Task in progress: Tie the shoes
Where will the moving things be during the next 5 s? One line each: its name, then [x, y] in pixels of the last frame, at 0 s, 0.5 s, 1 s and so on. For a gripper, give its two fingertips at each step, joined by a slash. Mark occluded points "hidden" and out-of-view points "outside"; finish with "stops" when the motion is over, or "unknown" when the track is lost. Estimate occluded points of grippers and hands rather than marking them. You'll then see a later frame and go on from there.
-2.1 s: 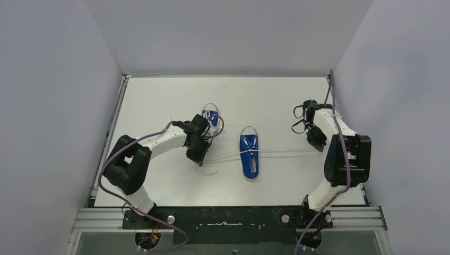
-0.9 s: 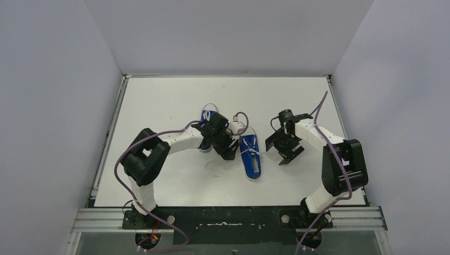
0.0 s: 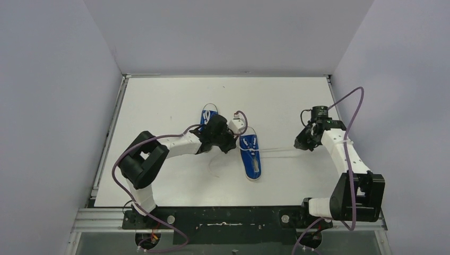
robot's left gripper: [235, 146]/[236, 147] [243, 137]/[243, 137] [248, 154]/[248, 155] [248, 157]/[249, 158] [250, 147]/[251, 147] [245, 142]/[246, 142] [243, 140]/[244, 140] [240, 133]/[241, 133] [237, 132]/[238, 132] [241, 134]/[241, 133] [245, 135]/[245, 135]
robot's right gripper: [295, 146]/[296, 146] [240, 107]/[241, 107] [224, 142]/[225, 142] [227, 132]/[241, 135] [253, 145]/[268, 143] [228, 165]/[234, 153] [225, 156]/[230, 147] [218, 149]/[223, 140] [219, 145]/[224, 139] [220, 149]/[221, 148] [233, 154]/[234, 154]

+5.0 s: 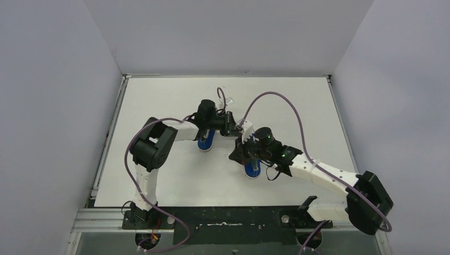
robot's left gripper: [245, 135]/[245, 135] [248, 139]/[249, 139] [245, 148]/[245, 148] [243, 146]/[243, 146] [244, 145]/[244, 145] [244, 144]/[245, 144] stops
robot's right gripper: [230, 156]/[230, 155] [241, 149]/[242, 149] [223, 152]/[224, 151] [262, 146]/[263, 146] [250, 156]/[261, 149] [241, 156]/[246, 149] [242, 153]/[244, 150] [259, 153]/[261, 153] [274, 150]/[277, 151] [257, 154]/[261, 143] [251, 157]/[252, 152]

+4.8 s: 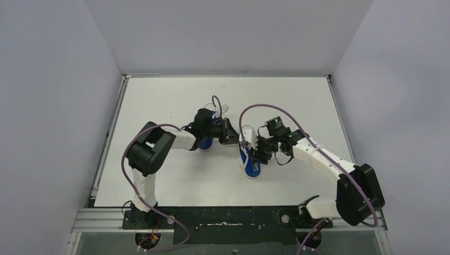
robot's left gripper: [244, 141]/[244, 141] [242, 145]/[242, 145] [243, 160]/[244, 159] [240, 139]/[245, 140] [245, 145]/[251, 146] [251, 147]/[253, 147] stops
robot's right gripper: [252, 160]/[253, 150] [252, 150]/[252, 149] [253, 154]/[254, 153] [254, 151]/[255, 151] [254, 152]/[255, 151] [255, 149]/[256, 149] [254, 149]/[255, 148] [254, 150]/[260, 148] [253, 141]/[257, 141] [253, 145]/[256, 144] [253, 145]/[254, 145]

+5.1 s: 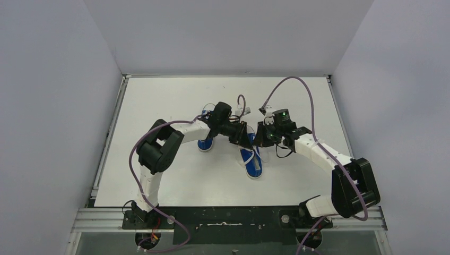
robot's right gripper: [253, 143]/[254, 143] [252, 145]/[253, 145] [242, 148]/[243, 147] [261, 139]/[264, 139] [255, 145]/[259, 145] [251, 144]/[255, 144] [252, 147]/[256, 147] [254, 146]/[255, 146] [253, 144]/[254, 144] [252, 145]/[253, 145] [254, 148]/[260, 144]

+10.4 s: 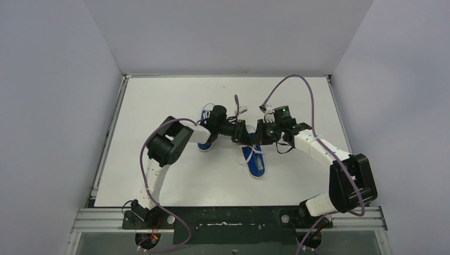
robot's left gripper: [254, 145]/[256, 145] [255, 148]/[256, 148] [256, 149]/[257, 149] [256, 149]/[256, 149] [254, 151]/[255, 151] [254, 152]/[255, 152] [255, 155]/[255, 156] [255, 156]/[255, 156] [255, 156]/[255, 157] [255, 153]/[256, 153] [255, 147]/[256, 148]
robot's right gripper: [251, 143]/[252, 142] [249, 146]/[251, 146] [253, 145]/[260, 146] [265, 142]/[269, 143] [260, 145]/[263, 145] [255, 148]/[258, 148] [254, 147]/[258, 148] [255, 148]/[258, 149] [255, 150]/[256, 150] [254, 146]/[255, 146] [252, 146]/[252, 146]

